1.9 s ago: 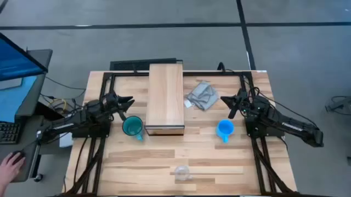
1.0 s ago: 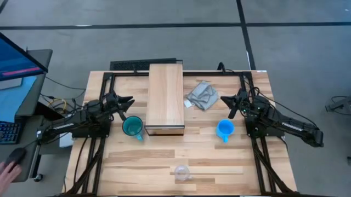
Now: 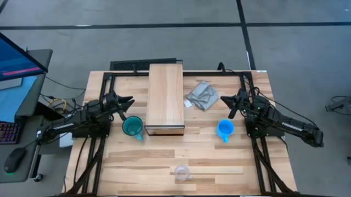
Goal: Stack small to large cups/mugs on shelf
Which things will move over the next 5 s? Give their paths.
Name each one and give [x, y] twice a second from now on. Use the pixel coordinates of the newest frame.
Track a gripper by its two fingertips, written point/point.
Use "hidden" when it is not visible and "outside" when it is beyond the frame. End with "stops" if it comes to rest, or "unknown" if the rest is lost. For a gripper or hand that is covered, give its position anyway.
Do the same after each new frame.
robot's left gripper: [133, 98]/[135, 100] [133, 98]/[135, 100] [133, 98]/[135, 100] [133, 98]/[135, 100] [133, 98]/[135, 100] [133, 98]/[135, 100] [133, 97]/[135, 100] [134, 98]/[135, 101] [130, 94]/[131, 100] [116, 97]/[116, 104] [116, 95]/[117, 102]

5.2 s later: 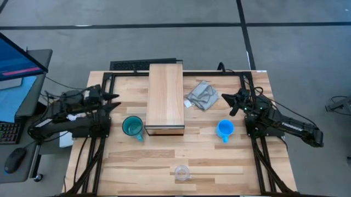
teal mug: [133, 127] [133, 127] [133, 127] [133, 127] [133, 127] [133, 127] [133, 127] [133, 127] [132, 127] [133, 125] [131, 120]
robot's left gripper: [120, 96]/[122, 102] [129, 91]/[132, 97] [124, 80]/[128, 85] [128, 87]/[131, 92] [127, 104]/[129, 108] [125, 110]/[127, 115] [126, 114]/[128, 119] [127, 117]/[129, 121] [128, 118]/[130, 121] [130, 119]/[130, 119] [123, 115]/[123, 116]
robot's right gripper: [222, 94]/[222, 93] [230, 83]/[231, 82] [239, 77]/[240, 77] stops

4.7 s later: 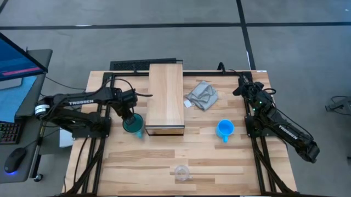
teal mug: [134, 125] [129, 117] [130, 104] [155, 79] [161, 76] [167, 73] stops
robot's left gripper: [130, 118]/[130, 118] [123, 114]/[123, 114] [125, 96]/[125, 97] [147, 75]/[147, 75] [161, 71]/[161, 71] [158, 71]/[158, 71] [158, 73]/[158, 73] [157, 72]/[158, 72] [159, 73]/[159, 73] [156, 75]/[160, 74] [156, 75]/[162, 74]

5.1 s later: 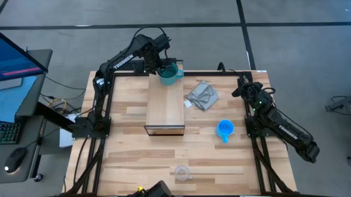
robot's left gripper: [156, 75]/[162, 74] [156, 71]/[161, 70] [142, 59]/[147, 59] [133, 55]/[139, 58] [131, 69]/[135, 71] [137, 83]/[140, 85] [139, 93]/[141, 95] [138, 97]/[140, 98] [140, 100]/[141, 102] [141, 102]/[142, 104] [141, 103]/[142, 105]
robot's right gripper: [237, 79]/[238, 79] [237, 79]/[238, 79] [235, 80]/[236, 80] [235, 80]/[235, 80] [232, 80]/[233, 79] [233, 86]/[234, 86] [225, 99]/[225, 96] [224, 114]/[224, 110] [221, 127]/[223, 126] [215, 131]/[217, 130] [212, 129]/[216, 127]

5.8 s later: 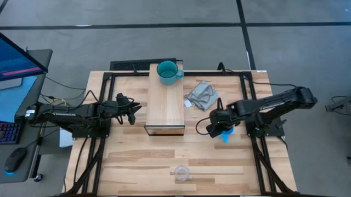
blue mug: [225, 130] [230, 128] [230, 128] [230, 128] [229, 127] [229, 125] [211, 112] [194, 98] [187, 96] [182, 96] [178, 97]
robot's right gripper: [213, 133]/[218, 131] [215, 131]/[219, 129] [222, 130]/[226, 127] [222, 131]/[225, 129] [224, 132]/[224, 131] [222, 129]/[222, 129] [216, 108]/[217, 108] [193, 100]/[193, 100] [185, 99]/[185, 99] [183, 103]/[183, 103] [182, 104]/[182, 104]

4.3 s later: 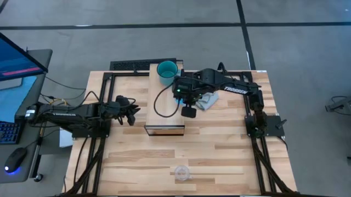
blue mug: [184, 96] [179, 97] [178, 97] [177, 97] [177, 97] [176, 97] [175, 97] stops
robot's right gripper: [184, 101]/[184, 101] [182, 104]/[182, 104] [181, 104]/[181, 104] [180, 105]/[180, 103] [179, 105]/[179, 102] [177, 104]/[177, 102] [174, 103]/[174, 101] [172, 103]/[172, 101] [168, 104]/[168, 101] [168, 102]/[168, 99] [166, 101]/[166, 98]

